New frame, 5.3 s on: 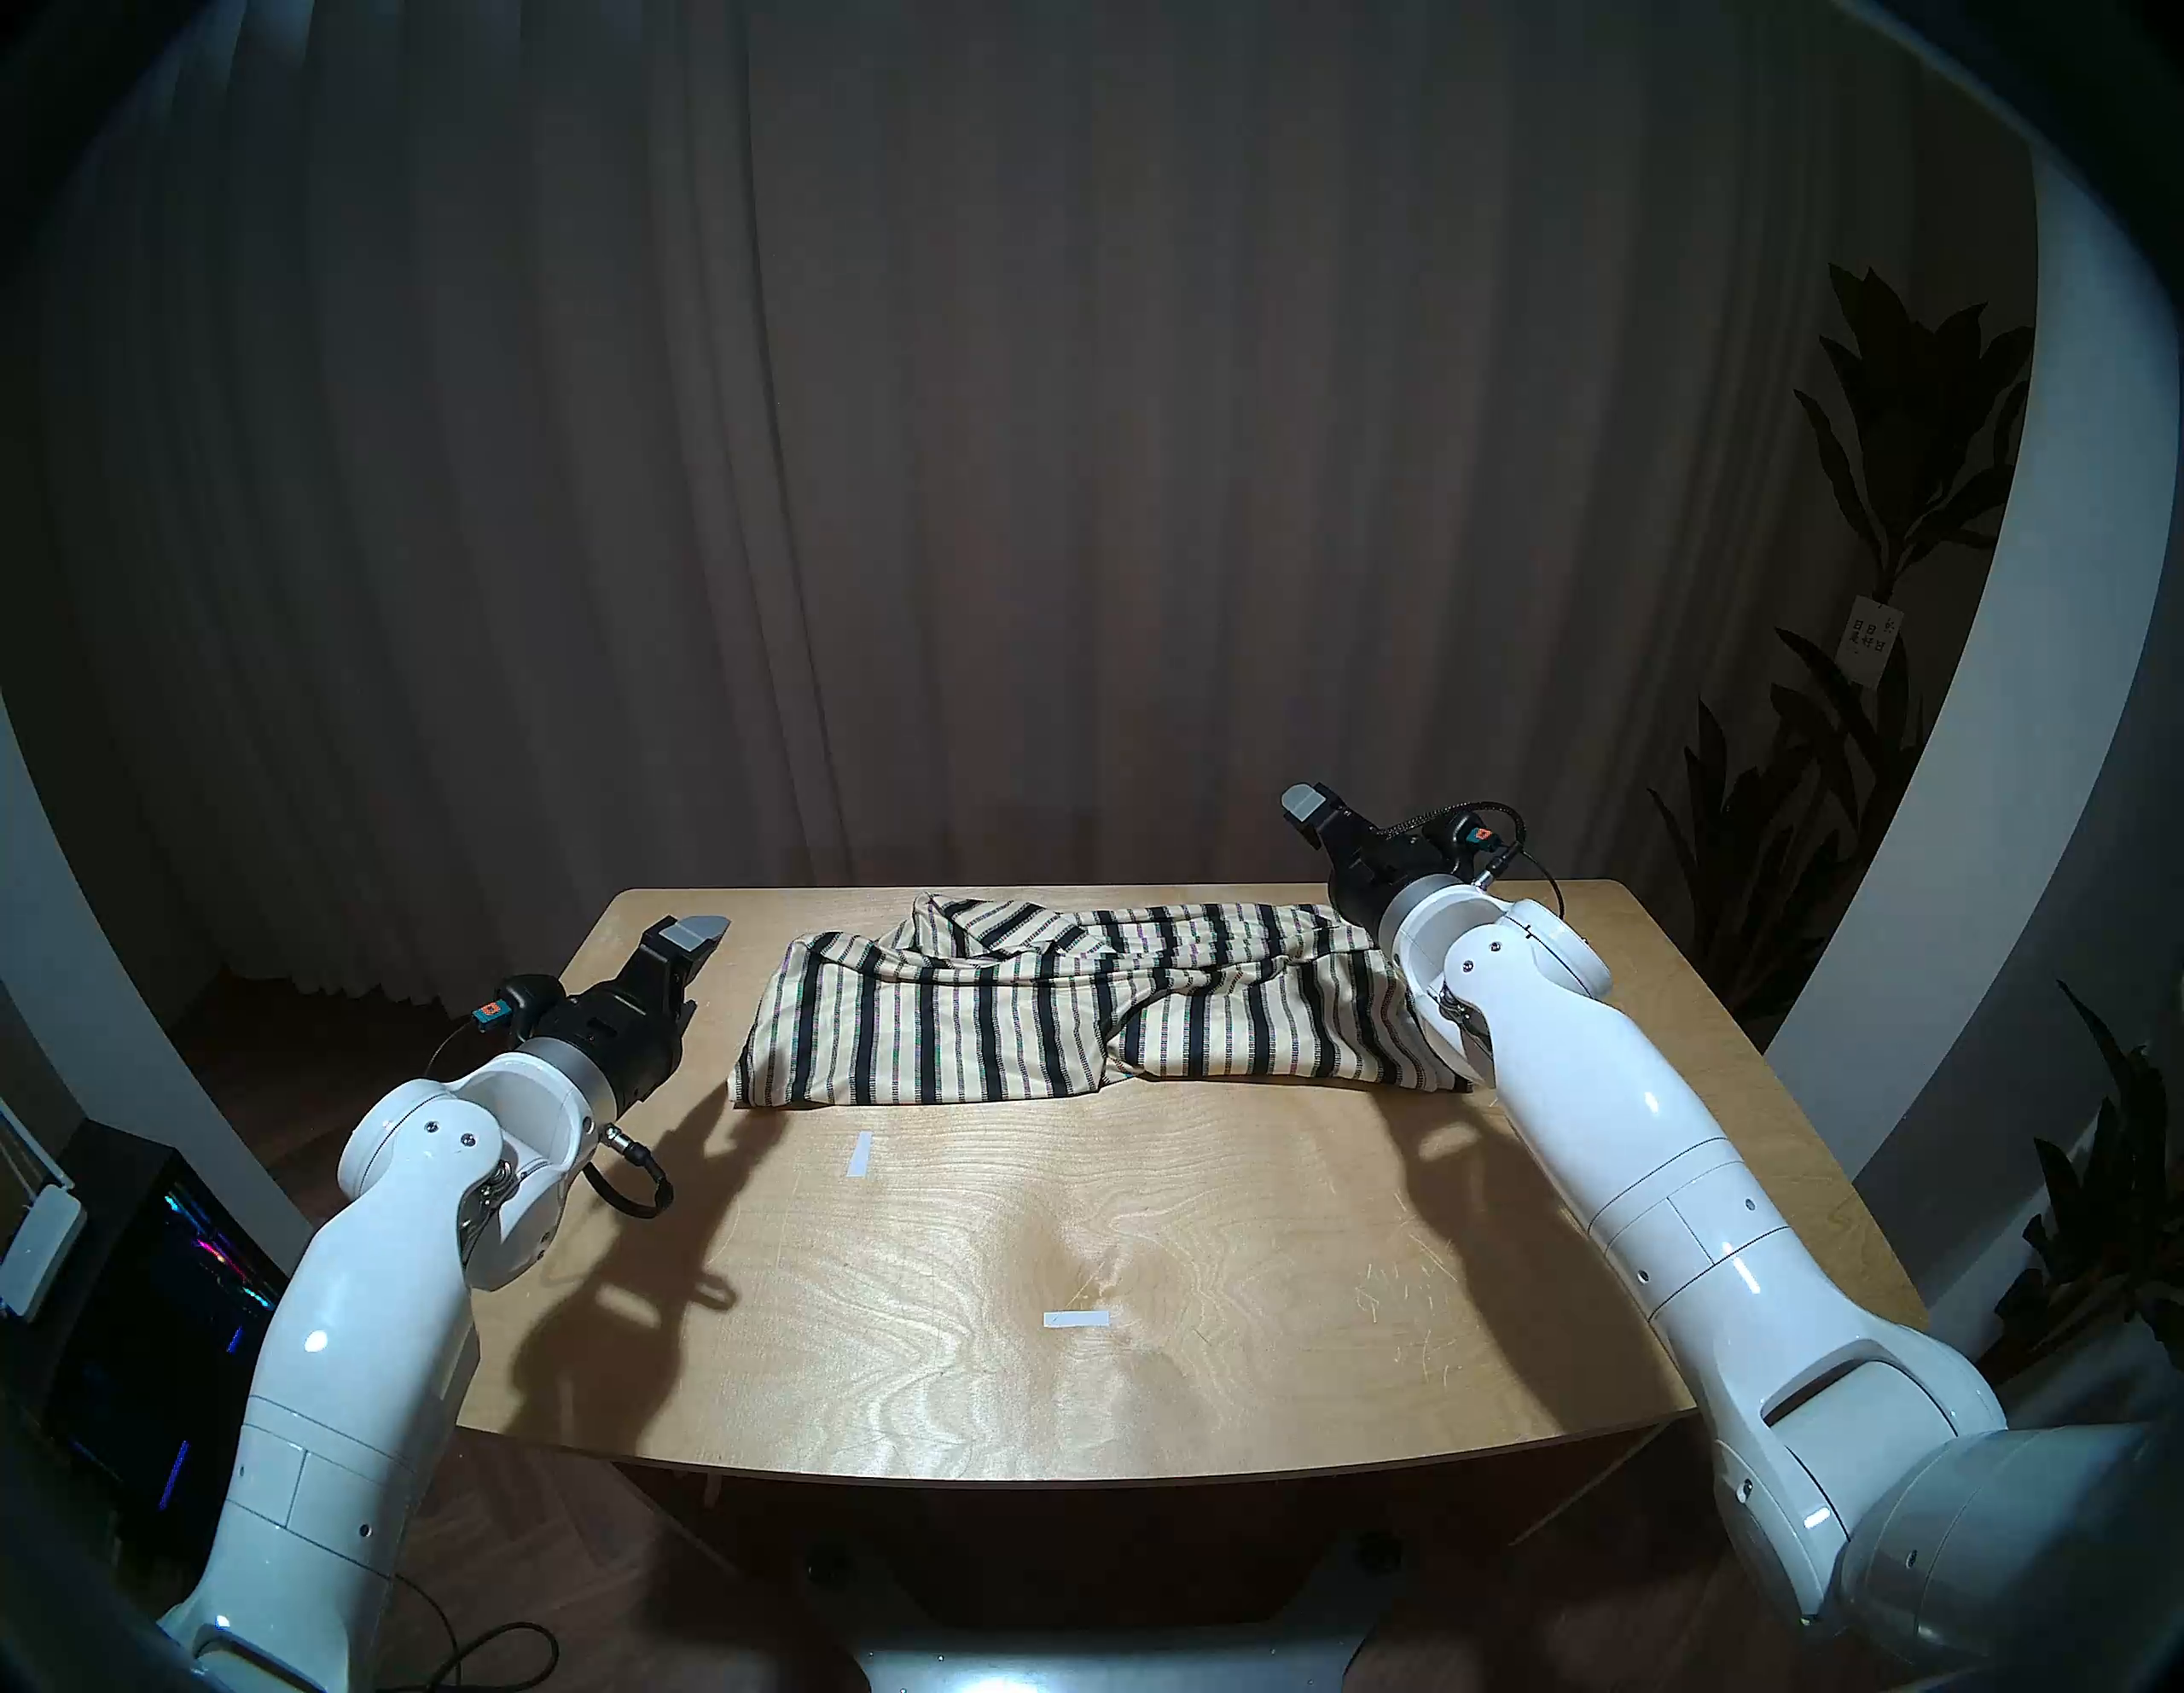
black and cream striped shirt: (1099, 1003) (1099, 1003) (1099, 1003) (1099, 1003) (1099, 1003) (1099, 1003) (1102, 1003) (1107, 1003) (1115, 1000) (1142, 995) (1176, 992)
robot's left gripper: (697, 1001)/(727, 928) (689, 1069)/(716, 988) (670, 1156)/(694, 1061) (692, 1169)/(719, 1076) (711, 1138)/(739, 1051) (741, 1107)/(772, 1024) (778, 1081)/(811, 1001) (801, 1062)/(836, 990) (838, 1016)/(839, 1014) (891, 942)/(892, 940) (968, 908)/(969, 906)
robot's right gripper: (1334, 846)/(1288, 791) (1338, 836)/(1284, 793) (1353, 816)/(1292, 790) (1363, 814)/(1301, 795) (1354, 805)/(1292, 787) (1356, 802)/(1292, 782) (1357, 793)/(1292, 771) (1359, 796)/(1292, 773) (1372, 805)/(1306, 781) (1394, 849)/(1329, 822) (1439, 895)/(1377, 863)

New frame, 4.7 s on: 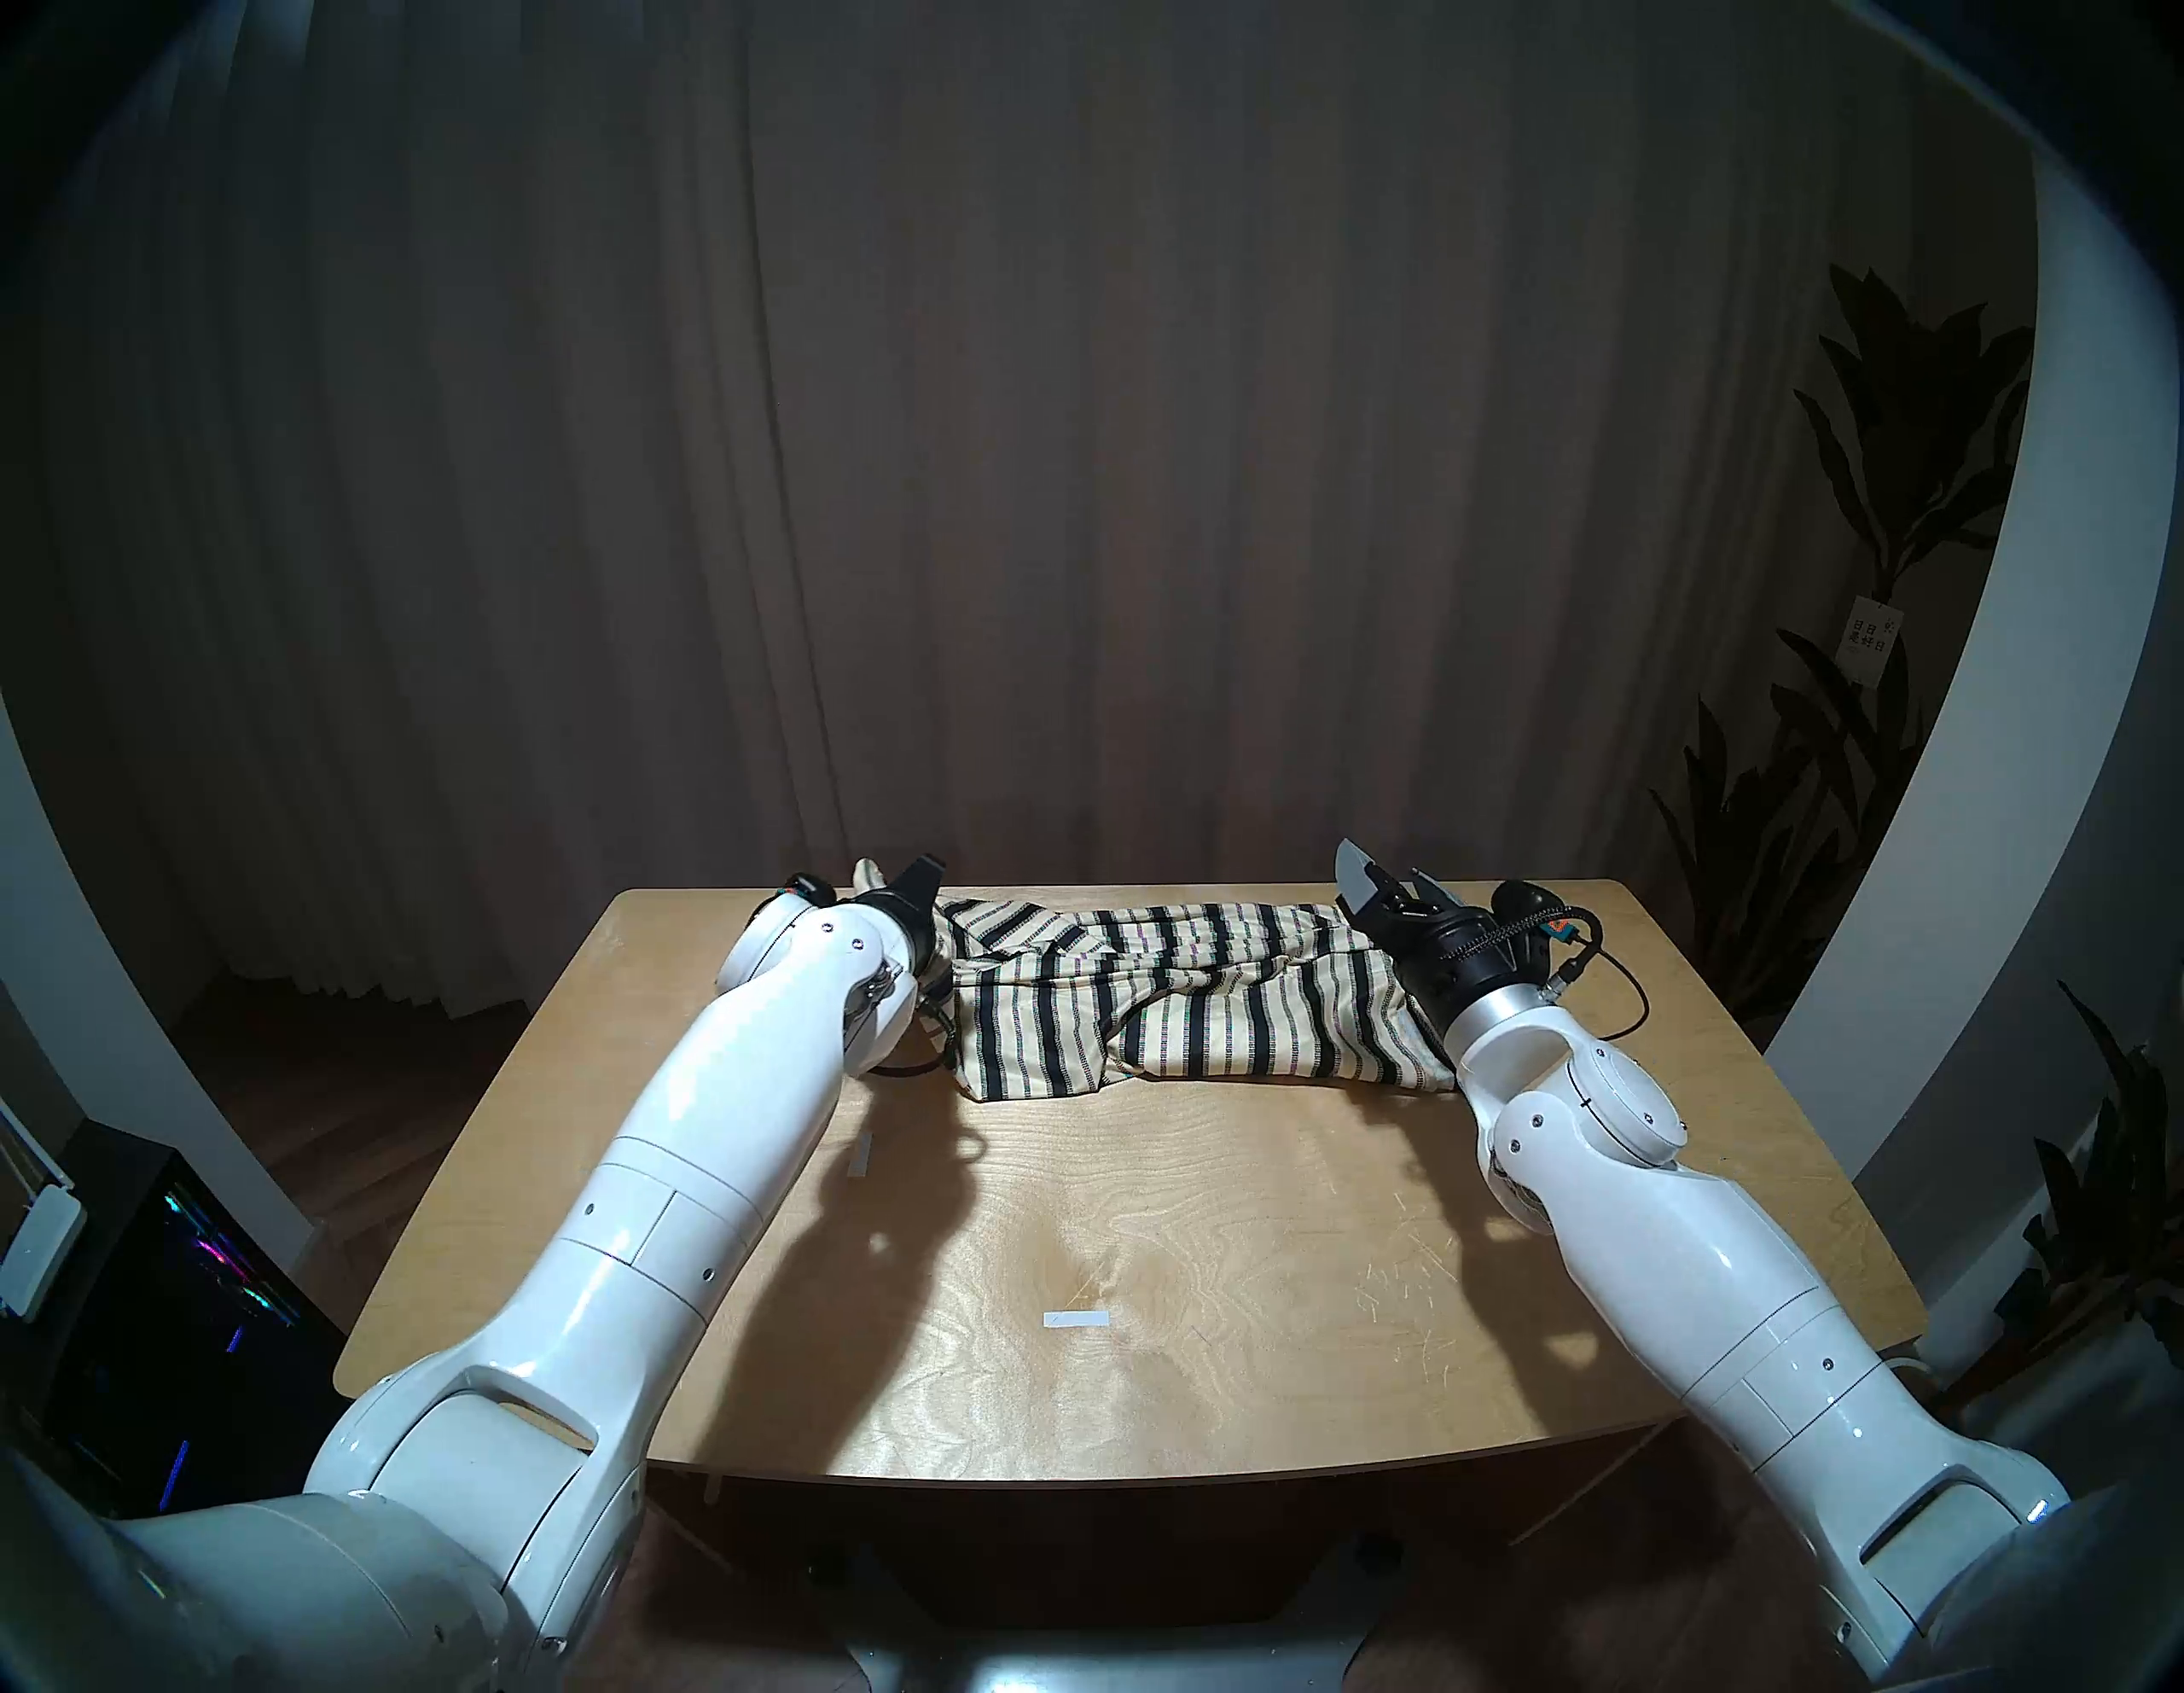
black and cream striped shirt: (1153, 993) (1190, 990) (1220, 986) (1246, 983) (1265, 985) (1278, 988) stops
robot's left gripper: (918, 916)/(919, 914) (1011, 904)/(1012, 902) (1120, 894)/(1122, 892) (1204, 882)/(1205, 880) (1309, 856)/(1311, 854) (1380, 892)/(1382, 891) (1372, 940)/(1450, 889) (1358, 813)/(1442, 770) (1086, 812)/(1162, 778) (831, 845)/(906, 817) (638, 832)/(719, 809)
robot's right gripper: (1409, 871)/(1346, 842) (1460, 912)/(1399, 879) (1505, 952)/(1446, 915) (1535, 984)/(1478, 943) (1555, 1008)/(1500, 964) (1577, 1032)/(1524, 985) (1591, 1053)/(1539, 1004) (1591, 1058)/(1540, 1009) (1569, 984)/(1516, 939) (1527, 927)/(1470, 886) (1472, 900)/(1410, 865)

